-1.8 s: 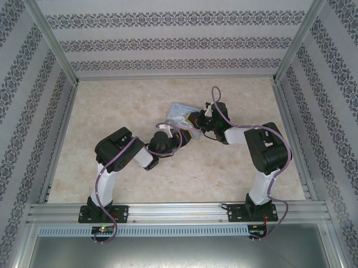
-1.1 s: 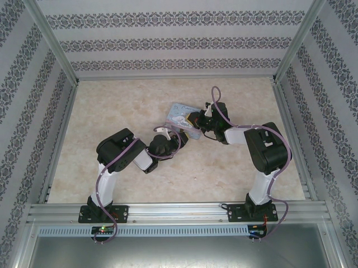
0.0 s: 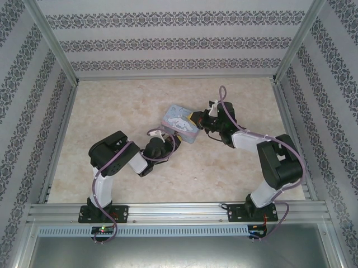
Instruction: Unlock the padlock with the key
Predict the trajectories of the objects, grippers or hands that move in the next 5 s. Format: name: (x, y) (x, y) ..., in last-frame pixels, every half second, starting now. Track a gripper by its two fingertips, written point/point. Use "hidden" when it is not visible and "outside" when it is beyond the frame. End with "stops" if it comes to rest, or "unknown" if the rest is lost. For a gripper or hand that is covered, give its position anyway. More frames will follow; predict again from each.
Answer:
robot's left gripper: (179, 139)/(180, 138) (176, 140)/(176, 140) (176, 139)/(176, 138) (181, 144)/(182, 143) (184, 143)/(185, 142) stops
robot's right gripper: (189, 117)/(189, 117) (192, 140)/(192, 140) (189, 151)/(189, 151) (189, 151)/(189, 151) (191, 150)/(191, 150) (191, 150)/(191, 150) (191, 150)/(191, 150) (192, 150)/(192, 150) (192, 149)/(192, 149) stops

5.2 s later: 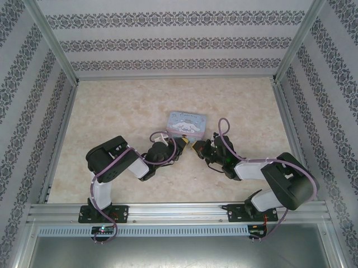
small metal key: (191, 144) (191, 143) (191, 143) (191, 143) (190, 143) (189, 143) (189, 144) (190, 145) (193, 148) (197, 150) (197, 150)
robot's right gripper: (192, 145)/(192, 145) (192, 145)/(192, 145) (192, 144)/(192, 144) (194, 143)/(194, 143) (191, 142)/(191, 142) (191, 144)/(191, 144) (190, 145)/(190, 145) (189, 146)/(189, 146) (193, 149)/(193, 149) (200, 148)/(200, 148) (200, 146)/(200, 146)

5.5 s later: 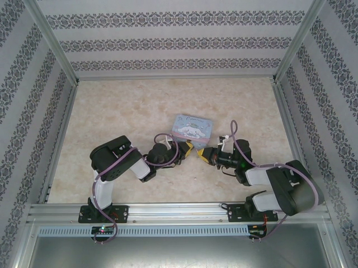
small metal key: (196, 150) (196, 150) (195, 149) (195, 149) (195, 148) (194, 148) (194, 147) (194, 145) (193, 143) (193, 145) (193, 147)
robot's right gripper: (198, 153)/(198, 153) (197, 153)/(197, 153) (196, 152)/(196, 152) (196, 153)/(196, 153) (195, 151)/(195, 151) (195, 150)/(195, 150) (195, 148)/(195, 148) (195, 146)/(195, 146) (193, 144)/(194, 144) (191, 141)/(191, 141) (194, 137)/(196, 144)

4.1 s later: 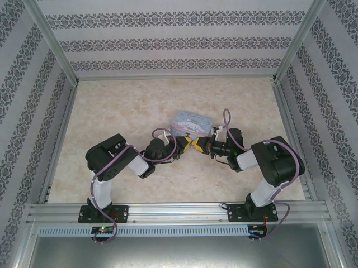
small teal padlock: (190, 140) (190, 142) (189, 144) hidden hidden hidden hidden hidden hidden (186, 147) (187, 143)
small metal key: (192, 143) (193, 145) (193, 148) hidden hidden hidden hidden hidden hidden (187, 154) (186, 151)
robot's left gripper: (191, 141)/(191, 141) (188, 141)/(188, 140) (188, 145)/(188, 144) (187, 148)/(188, 147) (188, 149)/(189, 148) (189, 149)/(190, 149) (189, 149)/(189, 149) (188, 149)/(189, 148) (185, 152)/(188, 149) (174, 151)/(183, 143) (159, 138)/(174, 131)
robot's right gripper: (193, 143)/(193, 143) (191, 140)/(191, 142) (196, 139)/(198, 146) (196, 141)/(202, 144) (195, 158)/(202, 155) (190, 156)/(196, 153) (191, 154)/(193, 153) (189, 155)/(198, 150) (189, 152)/(200, 151) (189, 147)/(199, 149) (193, 138)/(200, 140)

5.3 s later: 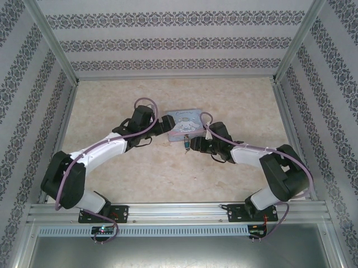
small teal padlock: (187, 143) (187, 143) (188, 143) (191, 143) (193, 143) (194, 143) (195, 141) (198, 139) (200, 136) (201, 135) (206, 126)
small metal key: (186, 151) (186, 151) (187, 151) (190, 151) (190, 150) (190, 150) (192, 148) (195, 145) (198, 143) (199, 141) (204, 131)
robot's left gripper: (156, 129)/(172, 123) (156, 130)/(172, 124) (157, 131)/(173, 125) (158, 124)/(177, 122) (160, 130)/(178, 131) (163, 131)/(182, 133) (165, 132)/(183, 133) (168, 132)/(186, 133) (169, 131)/(187, 132) stops
robot's right gripper: (191, 144)/(198, 145) (185, 146)/(191, 147) (187, 145)/(188, 145) (191, 145)/(192, 145) (193, 144)/(193, 144) (193, 144)/(194, 145) (196, 142)/(196, 143) (198, 138)/(198, 139) (200, 136)/(200, 137) (202, 136)/(202, 136) (207, 124)/(207, 124)

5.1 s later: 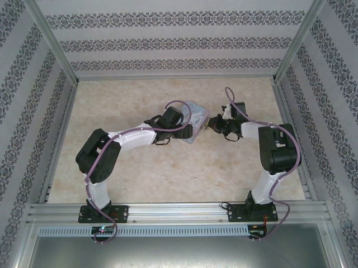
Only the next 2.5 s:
small teal padlock: (208, 124) (216, 142) (219, 148) stops
small metal key: (205, 128) (212, 145) (214, 150) stops
robot's left gripper: (171, 131)/(188, 132) (169, 132)/(187, 134) (155, 122)/(176, 123) (103, 118)/(126, 116) (100, 129)/(120, 127) (96, 130)/(116, 127)
robot's right gripper: (208, 125)/(208, 125) (215, 142)/(215, 143) (220, 138)/(230, 149) (239, 109)/(254, 121) (244, 118)/(264, 125) (238, 124)/(258, 127)

